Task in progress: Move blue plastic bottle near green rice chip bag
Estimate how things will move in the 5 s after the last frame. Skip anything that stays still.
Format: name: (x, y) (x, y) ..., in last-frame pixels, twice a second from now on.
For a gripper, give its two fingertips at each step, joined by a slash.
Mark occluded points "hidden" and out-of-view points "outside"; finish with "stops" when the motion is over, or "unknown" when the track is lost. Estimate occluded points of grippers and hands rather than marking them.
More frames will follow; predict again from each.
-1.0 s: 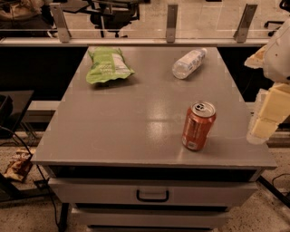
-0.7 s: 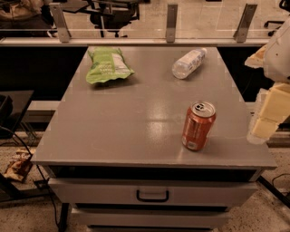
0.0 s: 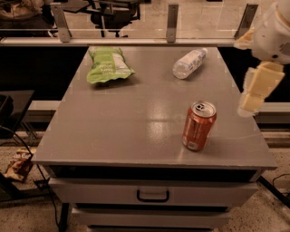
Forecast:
robot gripper: (235, 45)/(244, 114) (225, 33)/(236, 95) (209, 28)/(229, 83) (202, 30)/(228, 81) (200, 31)/(229, 80) (197, 32)/(229, 79) (193, 34)/(227, 77) (185, 37)/(221, 76) (175, 43)/(214, 77) (170, 48)/(207, 77) (173, 60)/(195, 74)

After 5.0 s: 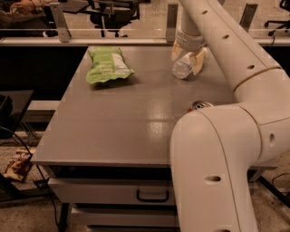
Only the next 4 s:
clear plastic bottle with blue label: (189, 63) (188, 64) (181, 64) (172, 65) (162, 69) (154, 70) (149, 71) stops
robot gripper: (173, 60)/(195, 74) (174, 63)/(190, 71) (168, 62)/(184, 71) (158, 63)/(176, 72) (148, 68)/(166, 77) (140, 69)/(159, 79) (135, 69)/(154, 80) stops

